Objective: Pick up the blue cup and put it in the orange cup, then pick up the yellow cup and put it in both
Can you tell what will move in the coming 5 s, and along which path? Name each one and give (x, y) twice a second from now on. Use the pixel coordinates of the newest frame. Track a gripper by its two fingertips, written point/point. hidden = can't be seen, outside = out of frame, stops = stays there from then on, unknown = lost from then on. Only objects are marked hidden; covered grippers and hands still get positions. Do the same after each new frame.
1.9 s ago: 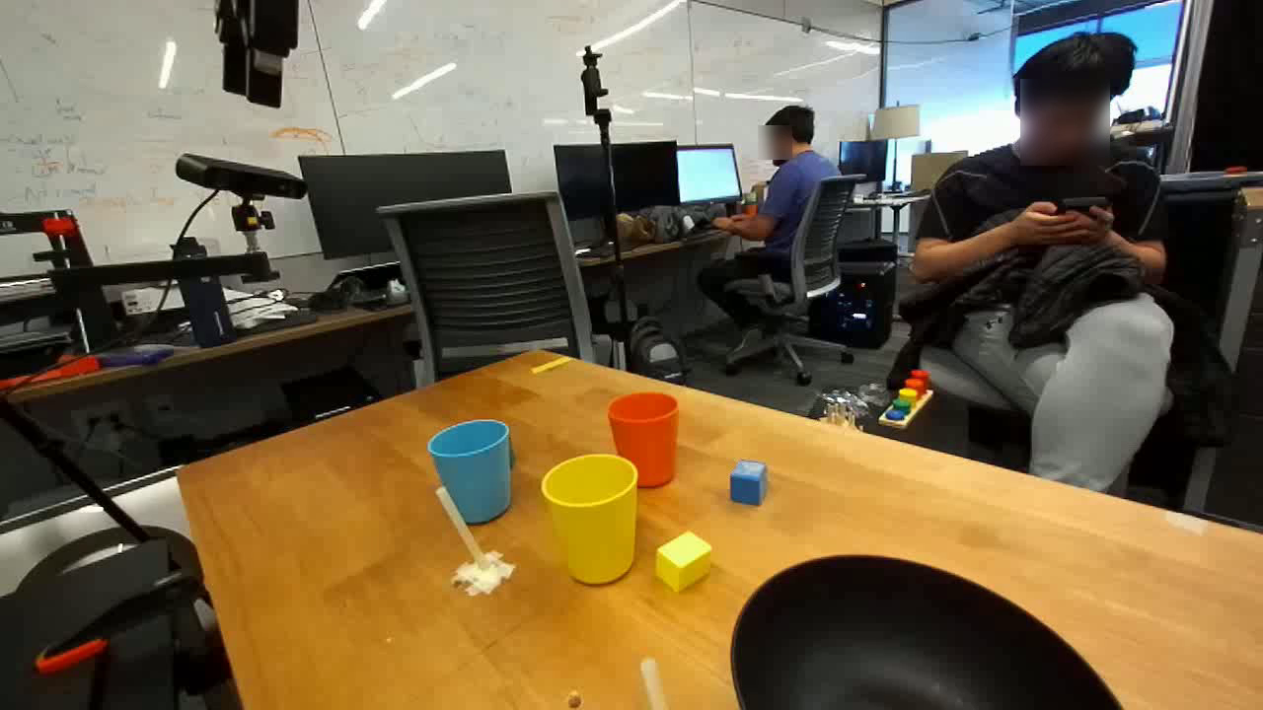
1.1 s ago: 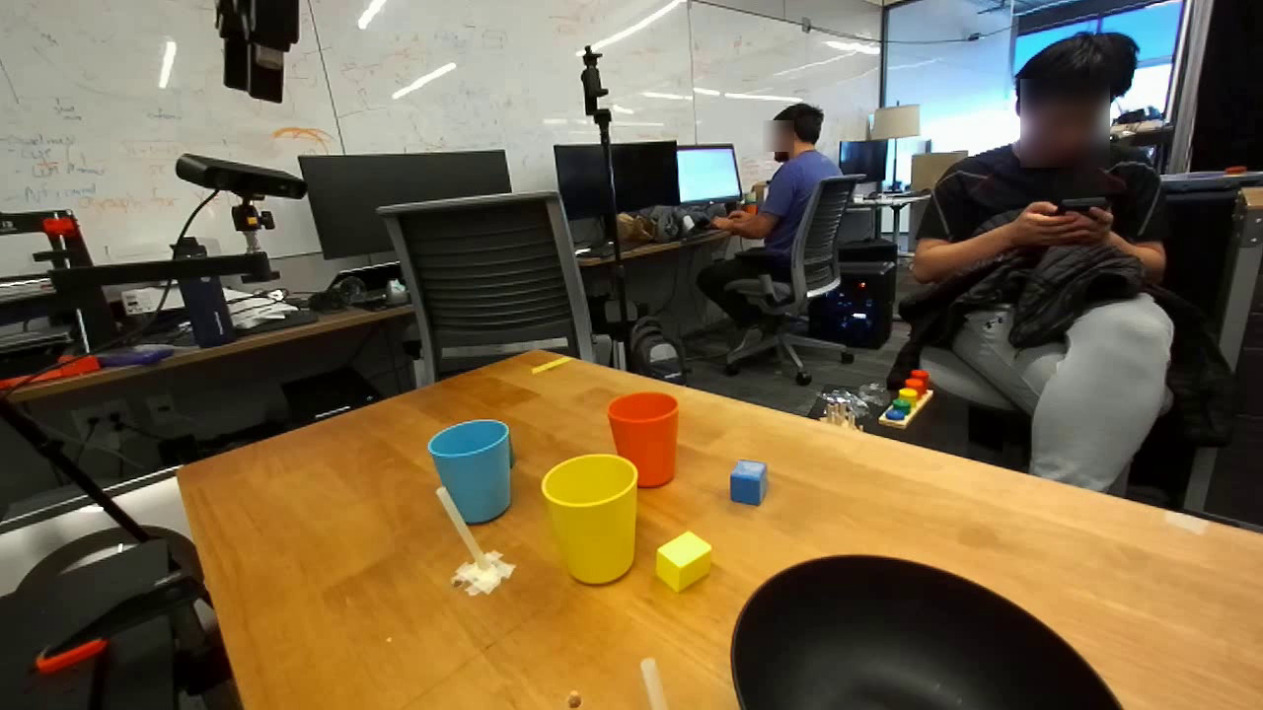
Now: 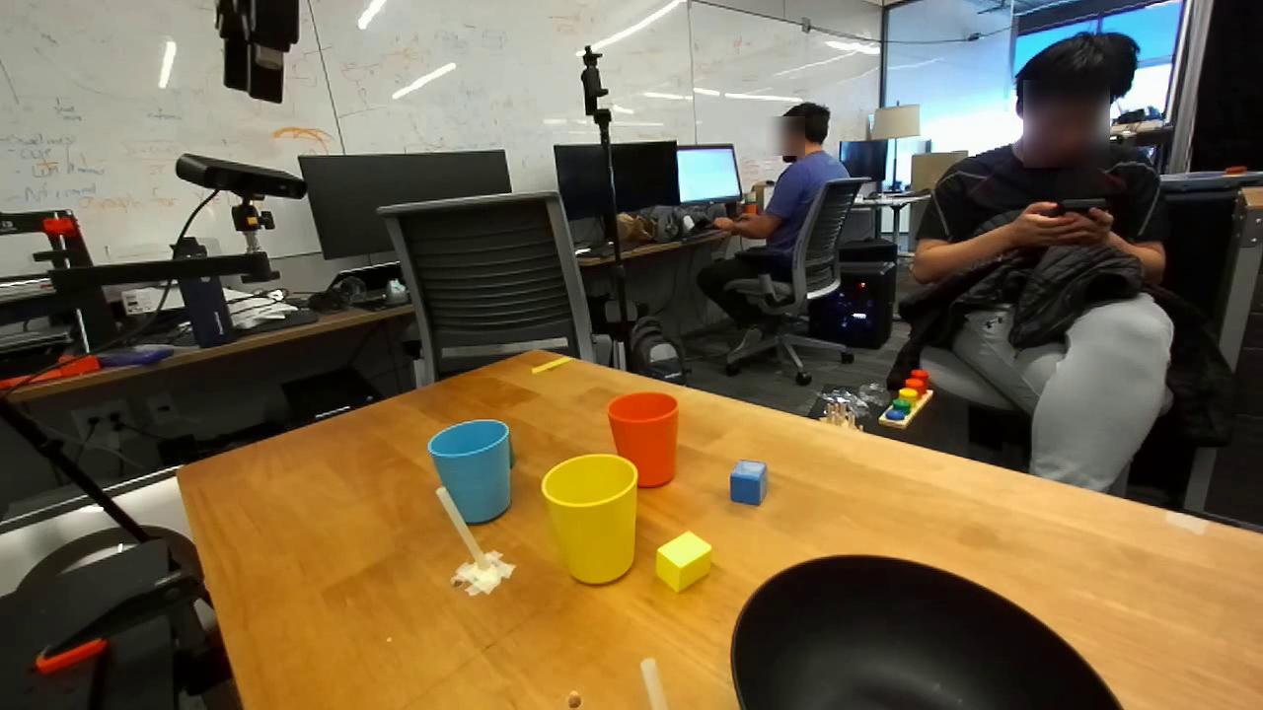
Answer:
gripper: (267, 100)/(242, 92) (320, 114)/(293, 106) (374, 179)/(345, 170) (401, 248)/(374, 237) (413, 299)/(385, 283) (430, 346)/(403, 325) (451, 390)/(424, 365) (449, 432)/(423, 403) (466, 433)/(439, 404) (468, 452)/(449, 430) (466, 447)/(463, 443)

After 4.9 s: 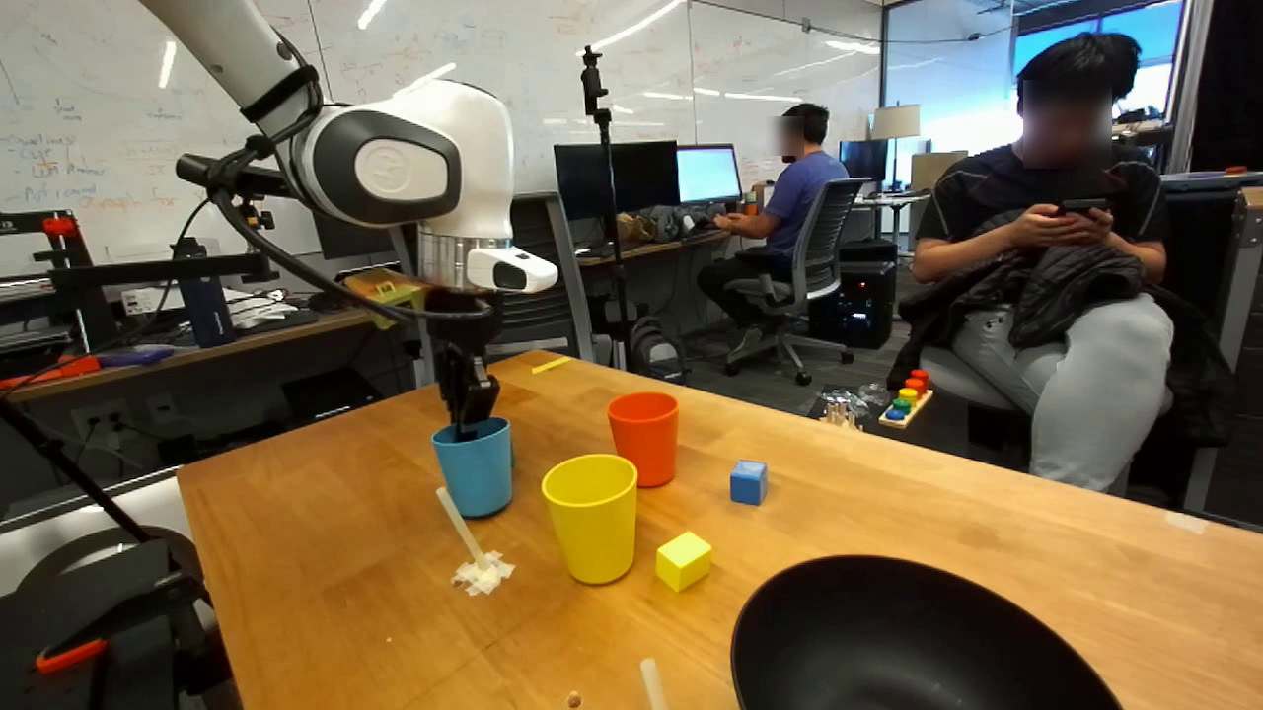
blue cup: (474, 465) (452, 439) (431, 412) (461, 346) (502, 318) (533, 308) (564, 312) (595, 316) (616, 325) (627, 340) (638, 355)
gripper: (466, 450)/(461, 444) (454, 437)/(453, 435) (420, 402)/(419, 400) (453, 324)/(452, 323) (494, 301)/(493, 300) (526, 287)/(525, 285) (553, 306)/(553, 303) (587, 307)/(586, 305) (623, 303)/(622, 301) (634, 342)/(634, 340) (637, 339)/(637, 337)

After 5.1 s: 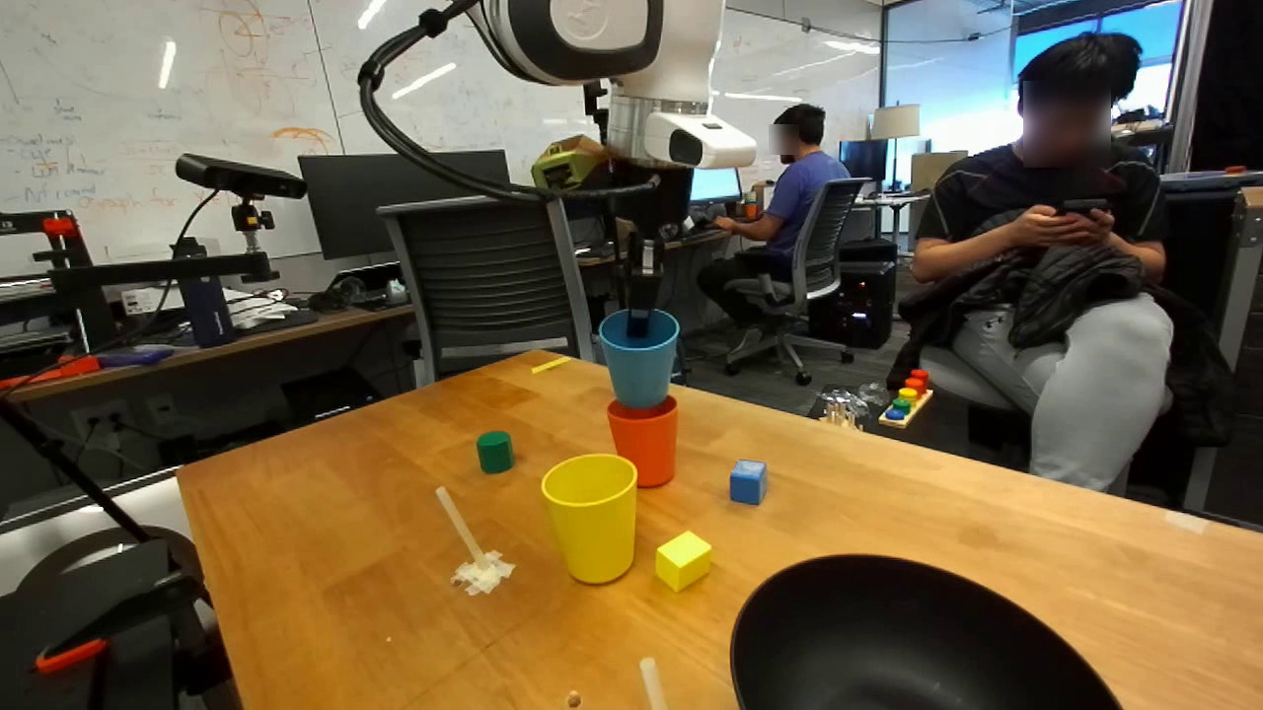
blue cup: (639, 357) (636, 363) (635, 372) (635, 389) (637, 409) (643, 419) stops
gripper: (636, 338)/(636, 336) (627, 345)/(627, 343) (634, 352)/(634, 350) (628, 373)/(628, 371) (634, 385)/(634, 382) (632, 381)/(628, 357) (604, 336)/(595, 306) (579, 309)/(565, 280) (542, 309)/(530, 281) (514, 325)/(504, 298) (490, 360)/(485, 326)

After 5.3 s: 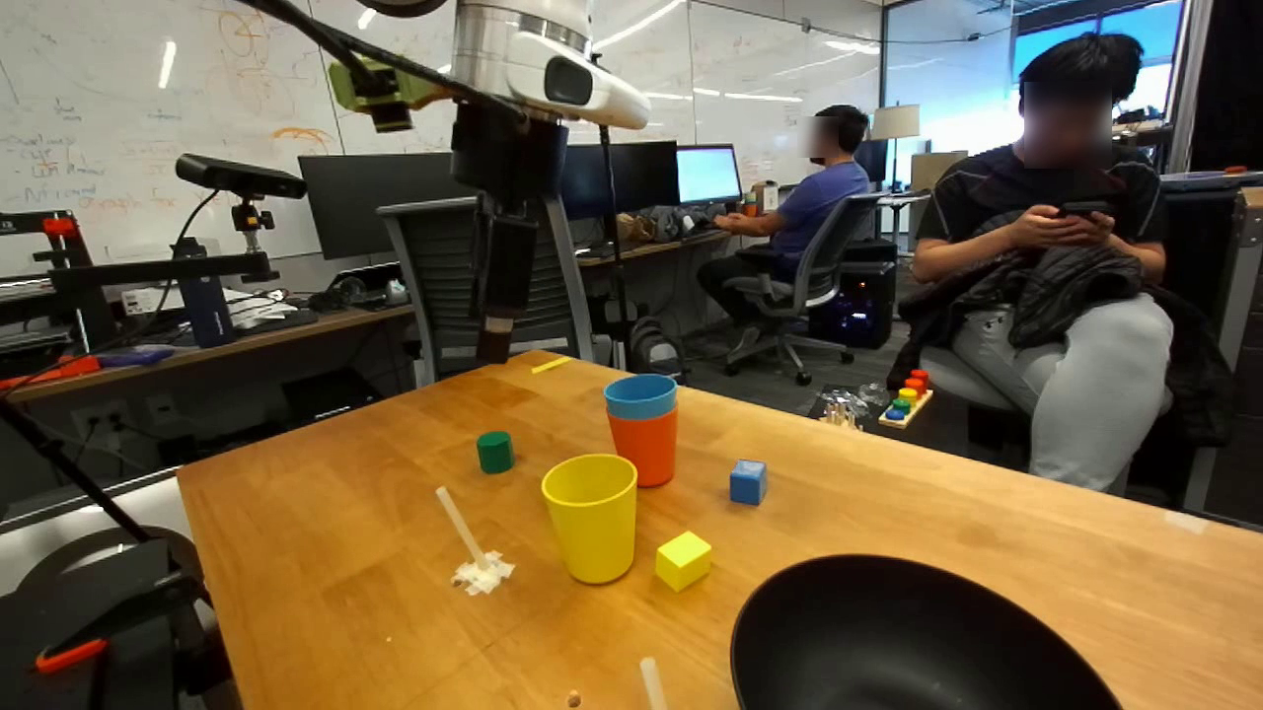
yellow cup: (592, 517) (592, 517) (592, 517) (592, 517) (592, 517) (590, 517) (581, 516) (582, 509) (549, 465) (527, 379) (556, 305)
gripper: (493, 362)/(482, 325) (539, 378)/(514, 343) (576, 423)/(546, 385) (577, 450)/(547, 409) (578, 472)/(549, 429) (576, 489)/(554, 454) (569, 484)/(563, 475) (573, 472)/(571, 470) (535, 441)/(534, 439) (510, 345)/(508, 344) (540, 272)/(539, 271)

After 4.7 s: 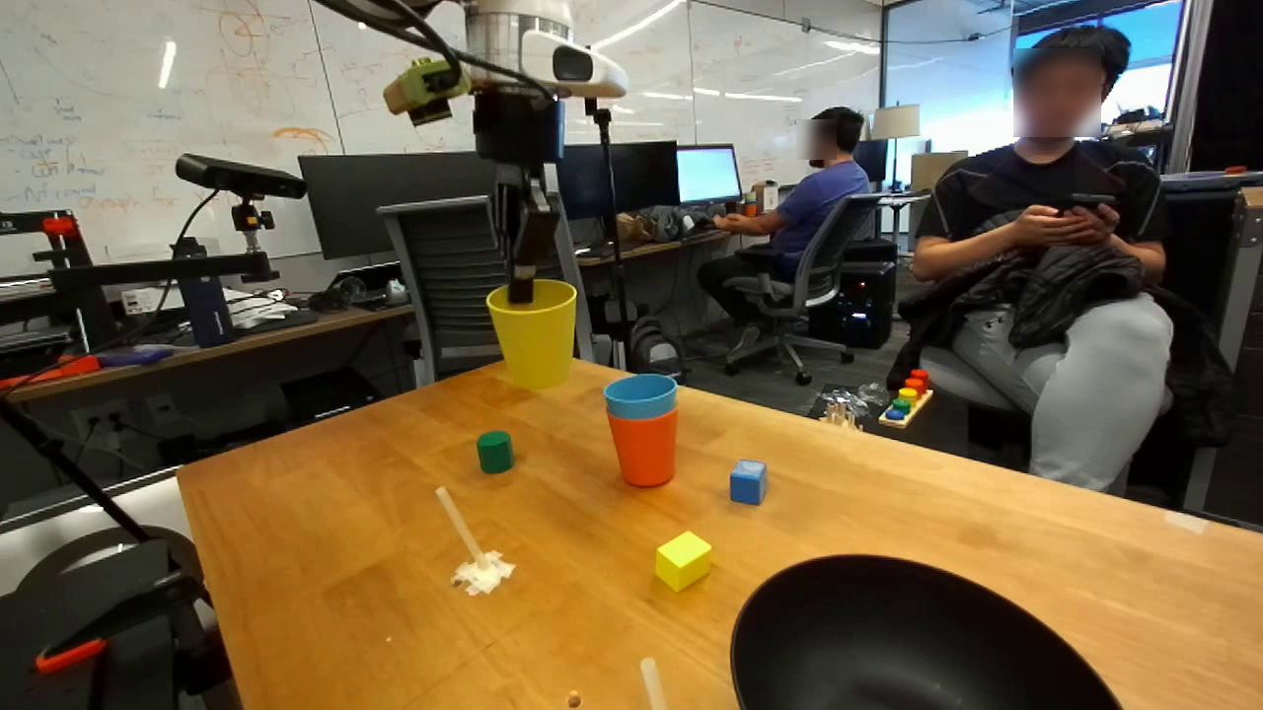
yellow cup: (535, 331) (575, 287) (618, 300) (635, 316) (638, 337) (636, 350) (638, 359) (640, 374) (640, 391) (639, 402) (639, 402)
gripper: (521, 304)/(520, 303) (562, 257)/(561, 256) (608, 273)/(607, 271) (631, 290)/(630, 289) (629, 315)/(628, 314) (630, 323)/(629, 321) (633, 331)/(632, 330) (638, 345)/(637, 344) (632, 363)/(624, 353) (638, 354)/(616, 330) (582, 300)/(554, 279)

